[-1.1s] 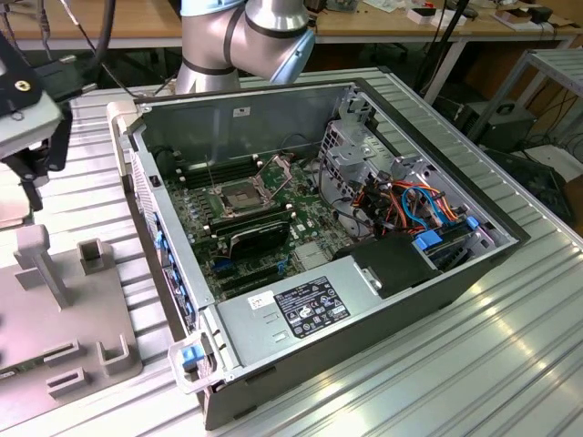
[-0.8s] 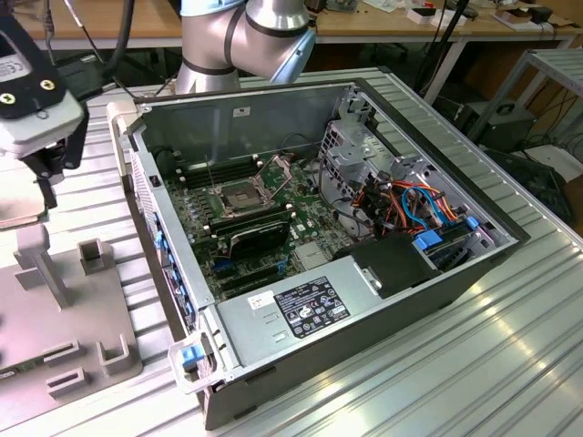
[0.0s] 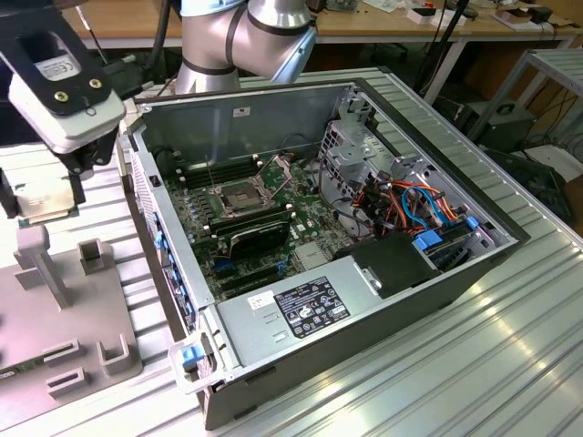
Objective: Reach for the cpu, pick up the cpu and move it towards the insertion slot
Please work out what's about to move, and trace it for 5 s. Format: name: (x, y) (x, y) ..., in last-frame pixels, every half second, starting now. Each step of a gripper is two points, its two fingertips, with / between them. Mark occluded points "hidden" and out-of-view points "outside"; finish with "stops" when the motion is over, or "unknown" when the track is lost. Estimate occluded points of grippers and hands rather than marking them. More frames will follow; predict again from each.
square silver CPU chip: (46, 200) (52, 199) (59, 199) (65, 198) (72, 197) (77, 196) (80, 196) (84, 195) (87, 195) (90, 195) (94, 195)
gripper: (85, 211)/(29, 223) (98, 209)/(44, 220) (102, 208)/(48, 219) (102, 208)/(49, 219) (106, 207)/(53, 218) (110, 207)/(57, 218) (113, 206)/(61, 217) (116, 206)/(64, 217) (118, 206)/(67, 216) (120, 206)/(69, 216) (124, 205)/(73, 216)

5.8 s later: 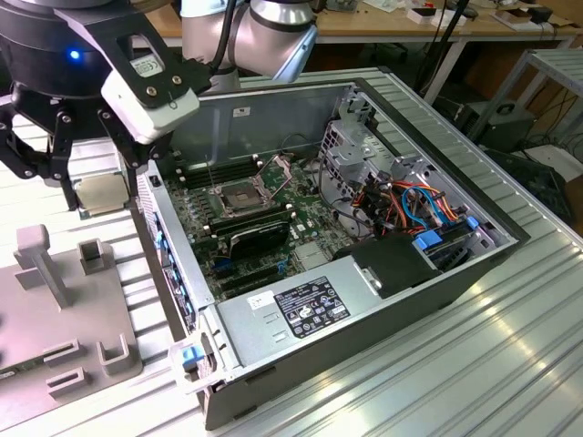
square silver CPU chip: (103, 195) (110, 194) (120, 193) (139, 189) (163, 184) (177, 182) (184, 182) (189, 182) (198, 181) (211, 177) (230, 171)
gripper: (131, 205)/(81, 215) (140, 204)/(91, 214) (146, 203)/(98, 213) (167, 199)/(121, 208) (189, 193)/(145, 202) (200, 192)/(158, 201) (205, 192)/(163, 201) (209, 192)/(168, 200) (218, 190)/(178, 199) (229, 187)/(190, 195) (250, 180)/(214, 187)

